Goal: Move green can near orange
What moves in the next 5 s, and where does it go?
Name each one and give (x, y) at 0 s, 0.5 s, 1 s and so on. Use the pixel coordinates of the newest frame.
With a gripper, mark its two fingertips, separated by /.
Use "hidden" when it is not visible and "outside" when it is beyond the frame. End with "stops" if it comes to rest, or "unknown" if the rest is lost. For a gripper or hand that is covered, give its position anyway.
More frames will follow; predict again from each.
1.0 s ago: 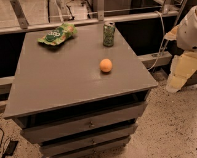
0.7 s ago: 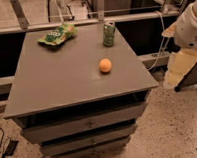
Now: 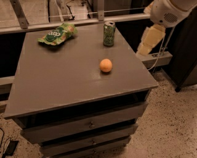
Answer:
robot gripper: (139, 56)/(145, 11) (124, 42)/(135, 2) (115, 36)/(131, 1) (111, 33)/(129, 2) (106, 30)/(128, 5) (103, 30)/(124, 10) (101, 29)/(120, 16) (100, 29)/(115, 20) (103, 27)/(109, 23) (104, 24)/(110, 19) (103, 24)/(109, 19)

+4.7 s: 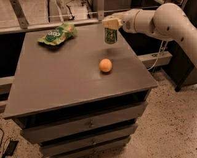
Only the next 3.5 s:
green can: (111, 30) (110, 32) (107, 39) (103, 47) (102, 46) (101, 46) (100, 48) (100, 50)
robot gripper: (104, 23)/(110, 18) (103, 24)/(109, 19) (100, 32)/(106, 26) (97, 39)/(103, 32) (96, 39)/(102, 32) (94, 39)/(101, 32) (93, 43)/(106, 30) (92, 46)/(111, 28)

